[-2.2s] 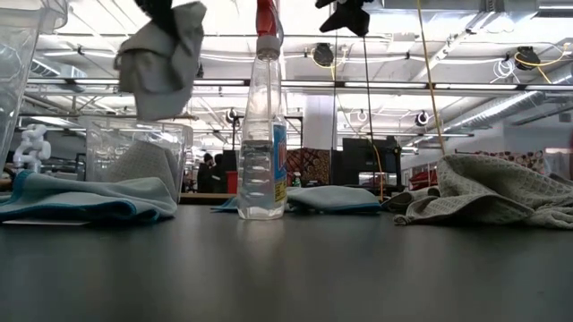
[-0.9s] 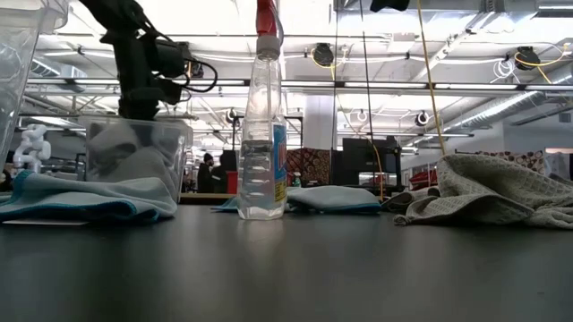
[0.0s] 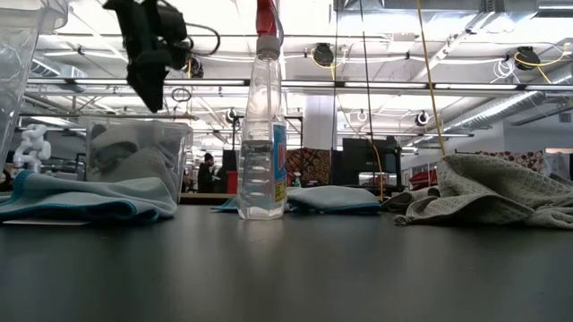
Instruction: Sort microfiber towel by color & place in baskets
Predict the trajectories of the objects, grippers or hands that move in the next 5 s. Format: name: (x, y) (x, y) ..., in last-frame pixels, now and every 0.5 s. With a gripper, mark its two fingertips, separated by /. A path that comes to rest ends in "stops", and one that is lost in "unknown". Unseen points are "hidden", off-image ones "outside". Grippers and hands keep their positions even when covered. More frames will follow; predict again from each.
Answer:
blue microfiber towel: (85, 199) (85, 199) (85, 199) (85, 199) (85, 199) (85, 199) (85, 199) (85, 199) (91, 199) (127, 185) (161, 55)
clear plastic bin: (13, 76) (15, 103) (23, 116) stops
robot's left gripper: (155, 113)/(160, 110) (151, 158)/(152, 157) (150, 152)/(151, 151) (164, 78)/(165, 66) (135, 33)/(123, 10) (104, 80)/(76, 62) (92, 154)/(54, 144) (104, 182)/(62, 177) (110, 223)/(79, 230) (138, 174)/(137, 174) (166, 6)/(165, 4)

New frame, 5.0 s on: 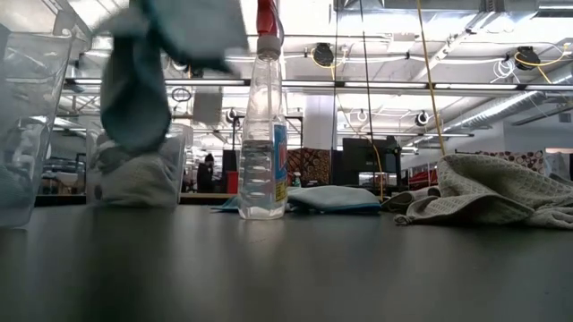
gray waffle-weave towel: (495, 194) (495, 194) (495, 194) (495, 194) (495, 194) (495, 194) (495, 194) (495, 194) (495, 194) (488, 194) (476, 193)
robot's left gripper: (166, 6)/(165, 4) outside outside outside outside outside outside outside outside outside outside
robot's right gripper: outside outside outside outside outside outside outside (484, 68)/(461, 82) (518, 143)/(499, 150) (497, 160)/(487, 167) (496, 220)/(496, 222)

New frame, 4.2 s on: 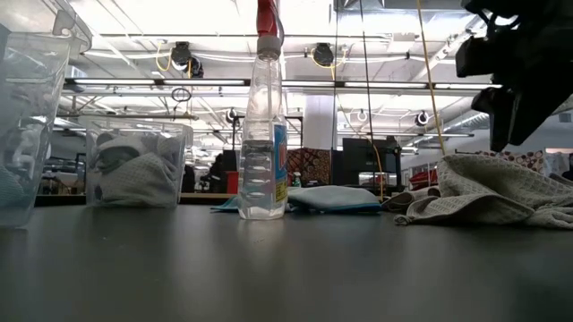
gray waffle-weave towel: (495, 194) (483, 193) (471, 193) (447, 178) (375, 108) (315, 49) (303, 36) (292, 23) (279, 30) (232, 49) (178, 69)
robot's left gripper: outside outside outside outside outside (262, 3)/outside (278, 12)/outside (281, 7)/outside (280, 4)/(280, 3) (231, 25)/(231, 25) (180, 54)/(181, 54)
robot's right gripper: (511, 144)/(495, 151) (498, 191)/(494, 191) (487, 216)/(488, 217) (412, 144)/(412, 144) (357, 49)/(357, 49) (307, 16)/(307, 16) outside outside outside outside outside/(305, 2)

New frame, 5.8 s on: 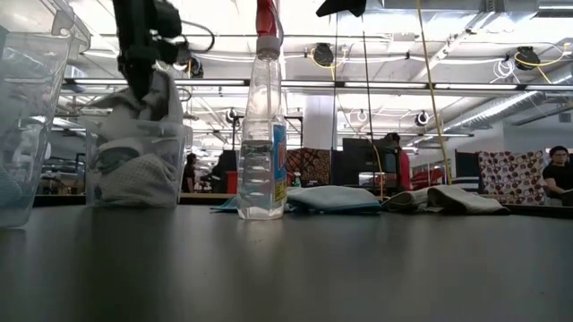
gray waffle-weave towel: (143, 112) (146, 132) (146, 134) (145, 139) (143, 146) stops
robot's left gripper: (143, 103)/(143, 103) (135, 133)/(135, 133) (136, 133)/(139, 133) (140, 110)/(145, 108) (160, 79)/(165, 74) (180, 44)/(184, 33) (199, 8)/outside outside outside outside outside
robot's right gripper: outside/(319, 12) outside/(321, 10) outside/(326, 8) outside outside outside outside outside/(403, 3) (374, 54)/(377, 67) (416, 93)/(417, 108) (571, 49)/(544, 88)

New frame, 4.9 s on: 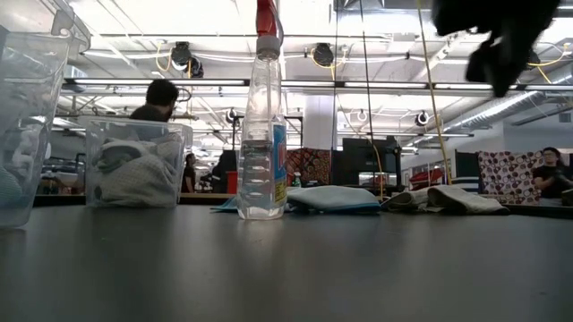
blue microfiber towel: hidden hidden hidden hidden hidden (529, 165) (442, 57) (378, 15) (279, 3) hidden hidden
robot's right gripper: (522, 59)/(506, 92) outside outside outside outside outside (456, 11)/(456, 11) outside outside outside outside

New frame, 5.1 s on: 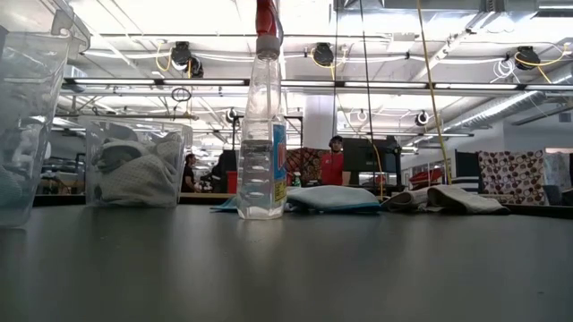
robot's right gripper: outside outside outside outside outside outside outside outside outside outside/(363, 1) (344, 83)/(344, 87)

